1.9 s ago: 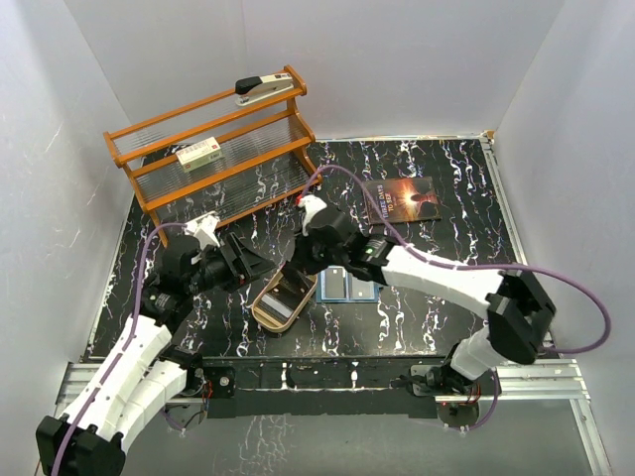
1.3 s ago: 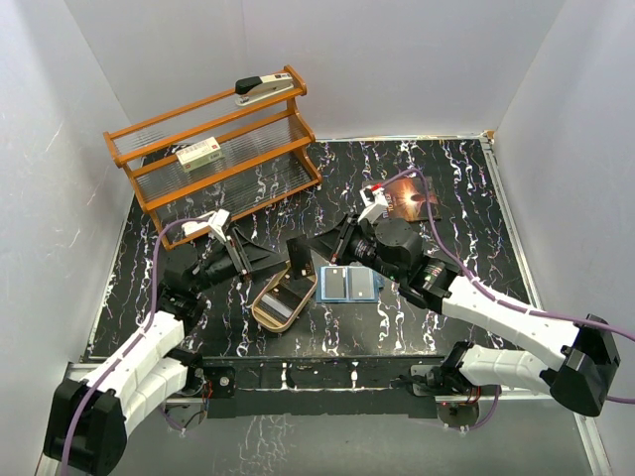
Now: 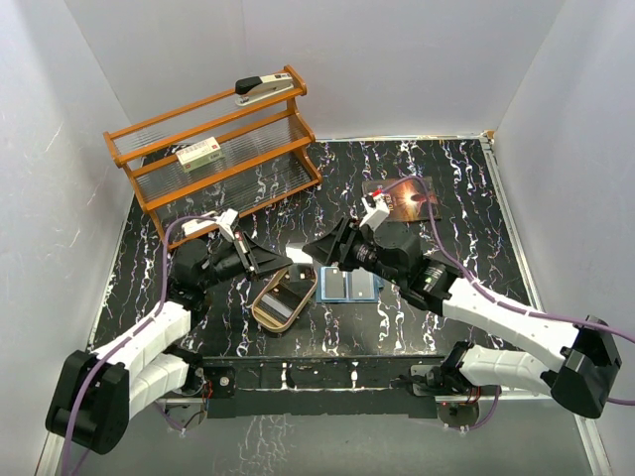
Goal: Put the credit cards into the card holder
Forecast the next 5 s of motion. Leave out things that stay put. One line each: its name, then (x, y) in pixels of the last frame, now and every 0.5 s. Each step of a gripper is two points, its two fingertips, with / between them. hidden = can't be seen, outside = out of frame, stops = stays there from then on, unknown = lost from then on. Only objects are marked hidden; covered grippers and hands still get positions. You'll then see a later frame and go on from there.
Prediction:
black credit card: (299, 254) (316, 266) (330, 273) (336, 278) (338, 281) stops
robot's left gripper: (291, 259)/(292, 259) (303, 259)/(304, 259) (325, 267)/(326, 267) (333, 271)/(334, 271) (336, 277)/(337, 276) (337, 280)/(338, 279) (337, 277)/(339, 276) (340, 278)/(341, 277) stops
robot's right gripper: (305, 247)/(318, 249) (350, 260)/(368, 261) (366, 266)/(385, 267) (368, 274)/(385, 274) (373, 278)/(382, 278) (374, 280)/(380, 280) (374, 281)/(379, 281) stops

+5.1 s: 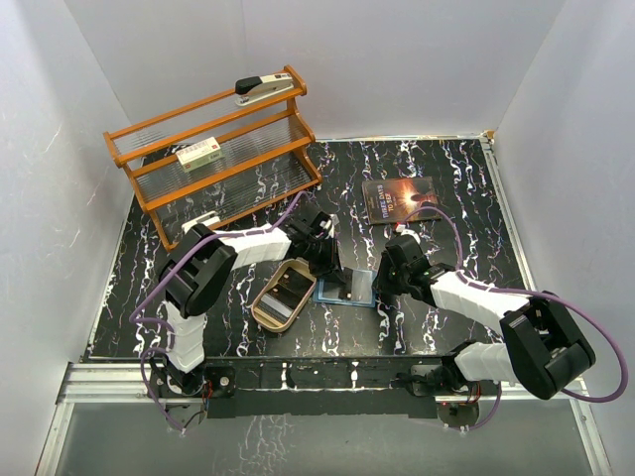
robot's left gripper: (344, 282)/(345, 282) (343, 283)/(350, 281) (347, 284)/(356, 282) (344, 282)/(356, 280) (343, 282)/(356, 279) (341, 281)/(356, 278) (342, 281)/(356, 278) (349, 285)/(363, 282) (358, 287)/(372, 285) (346, 286)/(367, 284) (330, 287)/(354, 285)
robot's right gripper: (373, 285)/(377, 285) (377, 282)/(384, 283) (381, 282)/(383, 282) (382, 279)/(385, 280) (383, 280)/(385, 281) (382, 280)/(385, 281) (382, 280)/(385, 281) (381, 281)/(384, 281) (381, 284)/(384, 285) (384, 283)/(387, 284) (389, 282)/(392, 283)

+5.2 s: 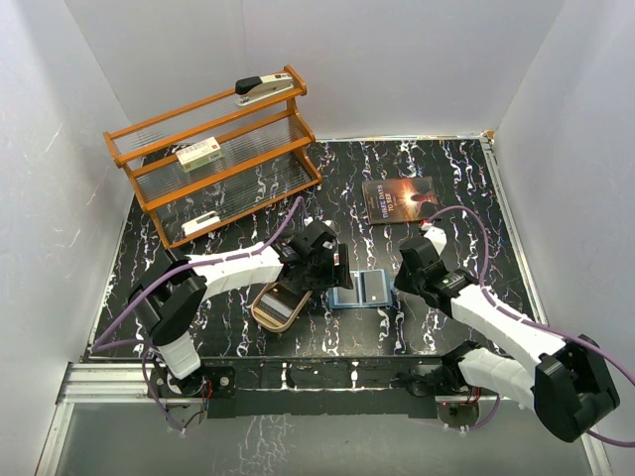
robot's left gripper: (327, 289)/(352, 287) (326, 293)/(352, 290) (338, 291)/(362, 284) (357, 284)/(378, 277) (352, 282)/(368, 279) (352, 282)/(369, 279) (357, 275)/(373, 274) (361, 283)/(372, 283) (359, 284)/(364, 285) (358, 284)/(364, 284) (354, 283)/(359, 283)
robot's right gripper: (397, 278)/(400, 279) (393, 283)/(396, 284) (392, 290)/(394, 291) (378, 289)/(381, 290) (368, 286)/(371, 286) (376, 287)/(380, 288) (382, 289)/(385, 290) (383, 288)/(386, 288) (380, 280)/(383, 281) (372, 282)/(377, 283) (370, 279)/(374, 280)

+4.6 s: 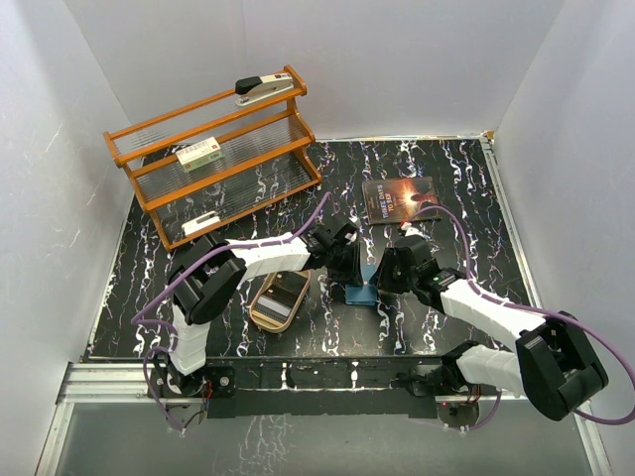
robot's left gripper: (358, 284)/(362, 284) (353, 282)/(357, 282) (344, 277)/(355, 277) (331, 276)/(347, 277) (339, 280)/(349, 280) stops

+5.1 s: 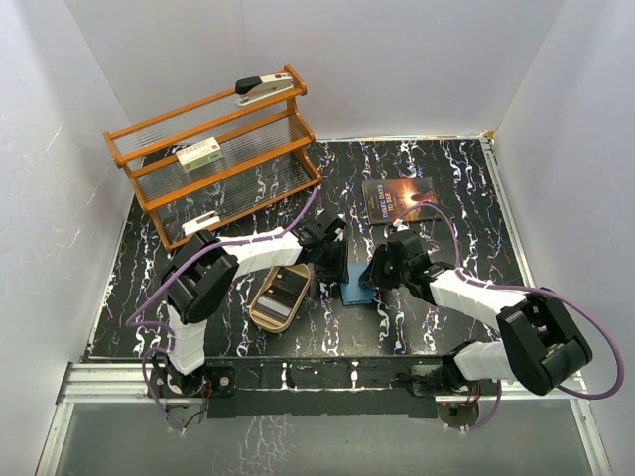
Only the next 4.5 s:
robot's left gripper: (339, 280)/(348, 280) (338, 280)/(347, 280) (339, 281)/(348, 281) (339, 281)/(348, 281) (339, 281)/(348, 281) (339, 281)/(348, 281) (339, 281)/(347, 281) (339, 281)/(347, 281) (333, 265)/(349, 264) (289, 228)/(325, 226)
robot's right gripper: (360, 278)/(364, 279) (359, 276)/(363, 277) (366, 275)/(371, 276) (363, 279)/(368, 280) (360, 278)/(364, 279) (361, 279)/(364, 280) (360, 279)/(362, 280) (358, 279)/(361, 279) (364, 281)/(370, 282) (364, 250)/(396, 255)

